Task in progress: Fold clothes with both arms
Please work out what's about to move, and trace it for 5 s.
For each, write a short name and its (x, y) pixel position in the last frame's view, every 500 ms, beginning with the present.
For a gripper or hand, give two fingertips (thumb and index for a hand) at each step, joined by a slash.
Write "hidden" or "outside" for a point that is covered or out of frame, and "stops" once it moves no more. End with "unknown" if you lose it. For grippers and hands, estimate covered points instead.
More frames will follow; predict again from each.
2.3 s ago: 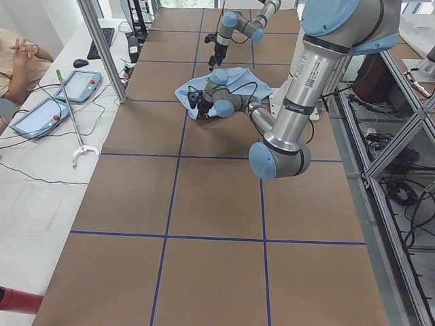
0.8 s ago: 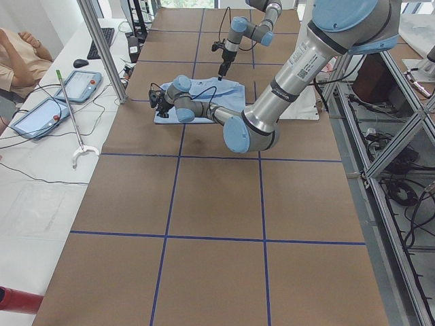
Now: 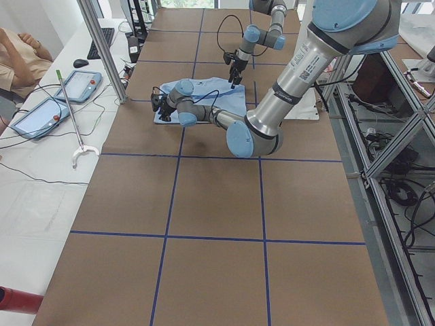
robot's left gripper: (161, 119)/(160, 114) (161, 119)/(160, 115) (161, 120)/(160, 116) (161, 120)/(160, 116) (161, 120)/(160, 115) (161, 119)/(161, 115) (163, 119)/(162, 115) (167, 110)/(167, 105) (178, 101)/(178, 94) stops
robot's right gripper: (232, 89)/(230, 84) (235, 90)/(234, 87) (235, 90)/(234, 88) (235, 85)/(235, 85) (236, 84)/(236, 84) (237, 85)/(236, 83) (237, 86)/(237, 80) (235, 86)/(240, 81) (235, 87)/(240, 83) stops

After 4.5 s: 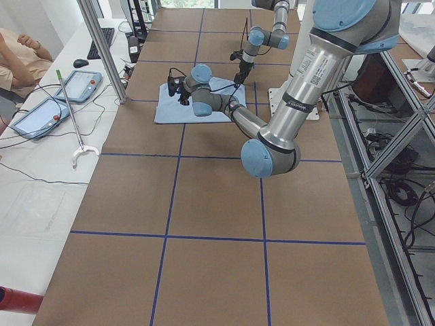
robot's left gripper: (179, 101)/(179, 94) (179, 101)/(179, 94) (180, 102)/(179, 95) (184, 102)/(182, 95) (217, 100)/(214, 92) (245, 113)/(240, 105) (247, 120)/(242, 111) (247, 122)/(242, 113) (248, 123)/(242, 115) (249, 121)/(245, 116) (250, 121)/(246, 116)

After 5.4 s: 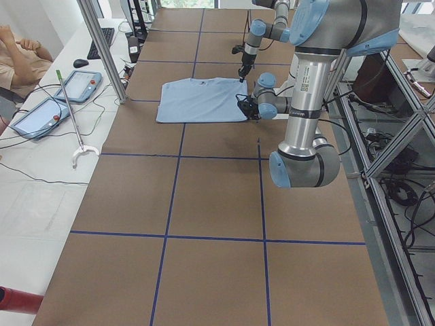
human hand on the left: (4, 29)/(7, 25) (4, 28)/(4, 24) (3, 28)/(3, 24) (4, 31)/(5, 27) (10, 36)/(14, 33) (16, 40)/(22, 39) (19, 45)/(27, 43) (22, 51)/(30, 48) (19, 52)/(27, 48) (12, 50)/(21, 46) (6, 48)/(15, 44)
human hand on the right: (24, 41)/(16, 42) (24, 41)/(16, 42) (24, 41)/(17, 42) (24, 42)/(17, 43) (24, 42)/(16, 43) (24, 43)/(16, 44) (26, 45)/(18, 48) (29, 49)/(21, 52) (27, 49)/(19, 53) (22, 47)/(13, 50) (16, 45)/(8, 47)
robot's left gripper: (248, 119)/(248, 118) (251, 110)/(251, 109) (261, 95)/(261, 95) (241, 84)/(240, 84) (214, 90)/(214, 90) (193, 100)/(193, 99) (174, 112)/(174, 112) (159, 121)/(157, 107) (151, 129)/(156, 113) (136, 148)/(149, 133) (135, 179)/(150, 161)
robot's right gripper: (241, 83)/(241, 83) (243, 80)/(243, 80) (251, 72)/(251, 72) (233, 66)/(233, 66) (210, 68)/(210, 68) (195, 74)/(196, 73) (180, 80)/(181, 80) (165, 71)/(172, 68) (169, 50)/(174, 45) (185, 21)/(187, 15) (201, 10)/(201, 5)

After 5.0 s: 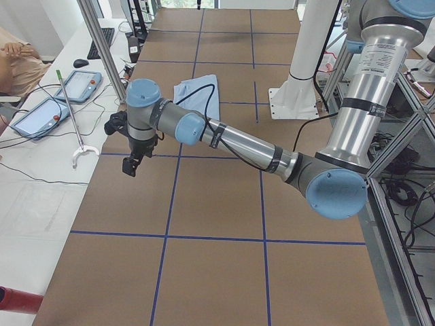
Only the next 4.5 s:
reacher tool with green handle: (73, 120) (73, 120) (73, 120) (73, 120) (73, 120) (71, 117) (67, 112) (62, 103) (48, 54) (37, 15)
human hand on the left: (6, 48)/(14, 44) (10, 45)/(17, 41) (13, 43)/(20, 39) outside outside outside outside (40, 58)/(47, 62) (42, 53)/(50, 58) (43, 50)/(52, 55)
human hand on the right: (16, 46)/(8, 48) (17, 43)/(10, 44) (19, 41)/(12, 42) (32, 47)/(30, 49) (45, 53)/(48, 56) (51, 56)/(56, 59) stops
robot's left gripper: (134, 176)/(149, 159) (161, 199)/(173, 179) (173, 203)/(185, 183) (176, 203)/(188, 183) (180, 211)/(190, 190) (185, 208)/(194, 186) (184, 208)/(193, 185) (184, 216)/(191, 193) (175, 224)/(183, 202) (172, 224)/(181, 202)
robot's right gripper: (200, 11)/(201, 6) (207, 10)/(208, 5) (212, 11)/(213, 6) (219, 11)/(220, 6) (220, 14)/(220, 7) (220, 15)/(220, 9) (220, 14)/(220, 9) stops

